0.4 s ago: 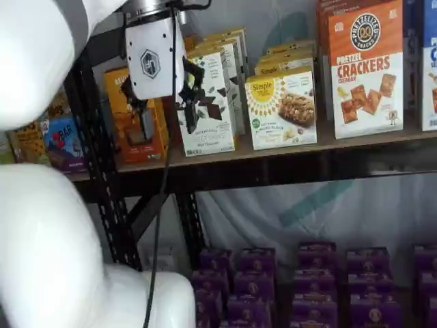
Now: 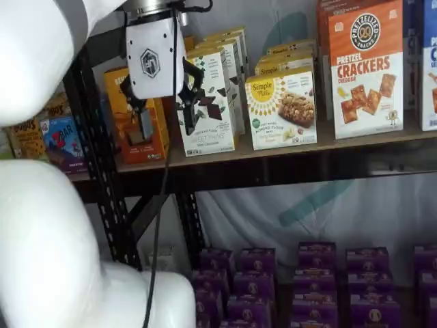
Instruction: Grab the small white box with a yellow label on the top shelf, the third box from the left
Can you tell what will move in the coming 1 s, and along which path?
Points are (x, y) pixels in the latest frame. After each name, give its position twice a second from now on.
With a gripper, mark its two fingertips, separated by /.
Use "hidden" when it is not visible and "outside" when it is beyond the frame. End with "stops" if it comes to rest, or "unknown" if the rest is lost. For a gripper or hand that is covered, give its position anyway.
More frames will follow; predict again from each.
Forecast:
gripper: (149, 135)/(189, 132) (166, 128)/(205, 123) (194, 114)/(232, 107)

